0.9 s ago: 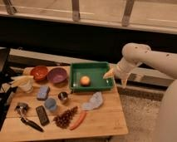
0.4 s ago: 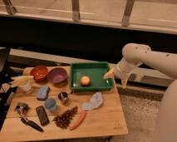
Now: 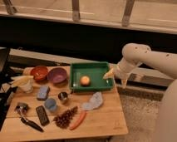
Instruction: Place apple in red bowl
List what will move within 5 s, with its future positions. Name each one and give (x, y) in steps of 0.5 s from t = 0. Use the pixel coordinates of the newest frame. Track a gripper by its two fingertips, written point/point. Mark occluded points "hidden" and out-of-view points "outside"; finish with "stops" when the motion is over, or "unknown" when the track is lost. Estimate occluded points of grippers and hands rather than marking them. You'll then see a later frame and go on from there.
robot's right gripper: (107, 78)/(125, 87) (107, 78)/(125, 87) (107, 78)/(125, 87) (107, 77)/(125, 86) (95, 73)/(112, 78) (94, 73)/(111, 78) (85, 73)/(103, 76) (80, 73)/(97, 76) (79, 73)/(96, 77) (76, 74)/(91, 78) (77, 78)/(92, 81)

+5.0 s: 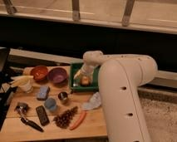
red-yellow apple: (85, 81) (84, 80) (83, 78) (78, 67) (69, 59) (67, 57) (61, 56) (55, 55) (48, 55) (45, 59) (43, 64)
robot's right gripper: (77, 78)/(92, 81) (81, 79)/(89, 81) (85, 77)/(86, 78) (82, 68)/(83, 68) (69, 58)/(70, 58) (69, 57)/(70, 57) (60, 52)/(61, 52) (52, 53)/(53, 53) (51, 54)/(52, 54) (48, 58)/(49, 58) (45, 63)/(46, 63)

